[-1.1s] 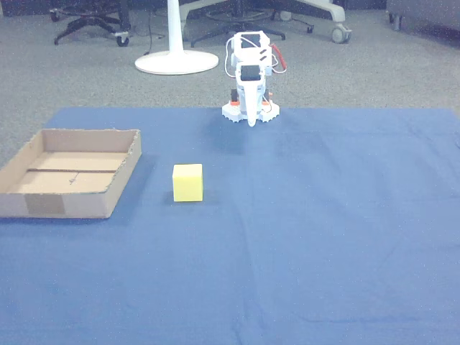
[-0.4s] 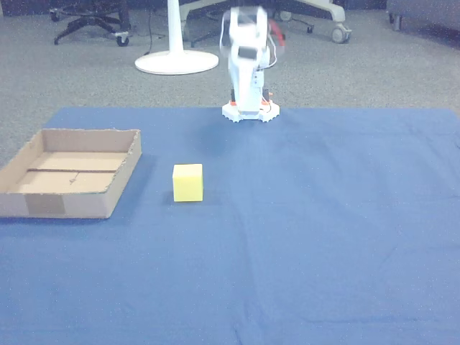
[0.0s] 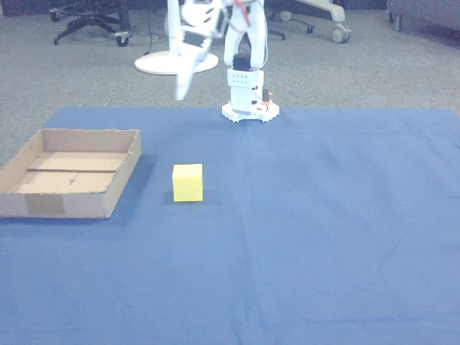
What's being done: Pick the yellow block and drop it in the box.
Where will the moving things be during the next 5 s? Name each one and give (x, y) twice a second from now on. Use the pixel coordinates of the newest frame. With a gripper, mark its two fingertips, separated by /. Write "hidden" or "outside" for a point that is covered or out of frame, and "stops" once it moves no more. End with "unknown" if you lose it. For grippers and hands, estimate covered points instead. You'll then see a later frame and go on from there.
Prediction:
yellow block: (188, 183) (188, 183) (188, 180) (138, 107) (95, 67) (80, 144) (82, 168) stops
white robot gripper: (178, 98)/(181, 97) (187, 168)/(191, 165) (189, 183)/(191, 171) (136, 105)/(144, 103) (90, 62)/(103, 66) (79, 138)/(89, 133) (133, 109)/(137, 110) (238, 101)/(239, 100) (252, 125)/(252, 124) stops

